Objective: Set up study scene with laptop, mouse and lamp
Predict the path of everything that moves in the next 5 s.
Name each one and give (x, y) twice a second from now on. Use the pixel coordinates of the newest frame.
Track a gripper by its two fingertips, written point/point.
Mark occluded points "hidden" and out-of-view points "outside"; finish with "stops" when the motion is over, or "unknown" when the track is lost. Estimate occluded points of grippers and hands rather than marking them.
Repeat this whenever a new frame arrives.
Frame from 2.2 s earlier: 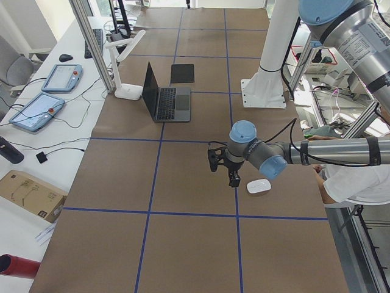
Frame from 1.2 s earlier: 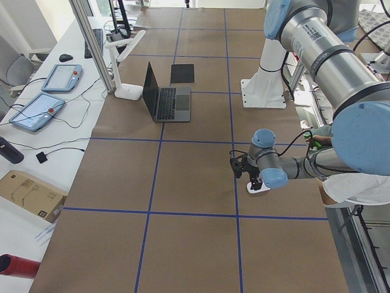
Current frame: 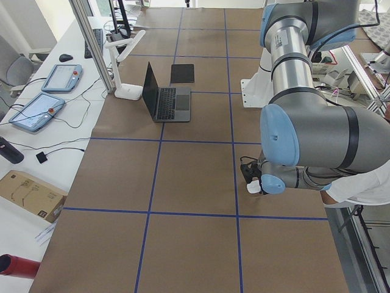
white computer mouse: (258, 186) (258, 181) (258, 175) (250, 155) (235, 133) (220, 112) (206, 93) (192, 74) (187, 69) (183, 66) (180, 68)
right gripper: (261, 193)/(260, 183) (260, 188)/(260, 178) (260, 182)/(260, 171) (252, 161)/(252, 151) (237, 139)/(237, 130) (222, 118)/(222, 110) (207, 98)/(207, 91) (192, 79)/(193, 73) (187, 73)/(187, 67) (183, 70)/(183, 64) (180, 72)/(181, 66)
left gripper: (187, 7)/(187, 5) (187, 7)/(187, 5) (187, 7)/(187, 5) (187, 8)/(187, 6) (187, 9)/(187, 7) (188, 10)/(188, 9) (188, 11)/(188, 10) (188, 12)/(188, 10) (187, 14)/(187, 12) stops

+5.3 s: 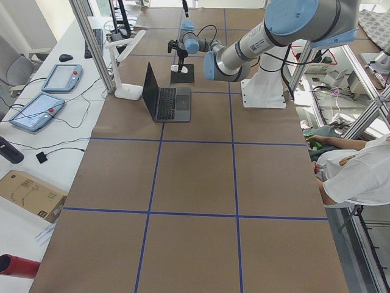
right gripper: (179, 73)/(180, 67) (179, 75)/(180, 69) (180, 77)/(181, 71) (179, 75)/(180, 69) (177, 77)/(179, 72) (175, 98)/(176, 94) (172, 121)/(173, 117) (161, 170)/(163, 165) (151, 211)/(154, 206) stops
left gripper: (187, 17)/(187, 15) (187, 17)/(187, 15) (187, 17)/(187, 15) (186, 17)/(186, 15) (185, 17)/(185, 15) (184, 16)/(184, 14) (182, 15)/(182, 13) (182, 13)/(182, 11) stops

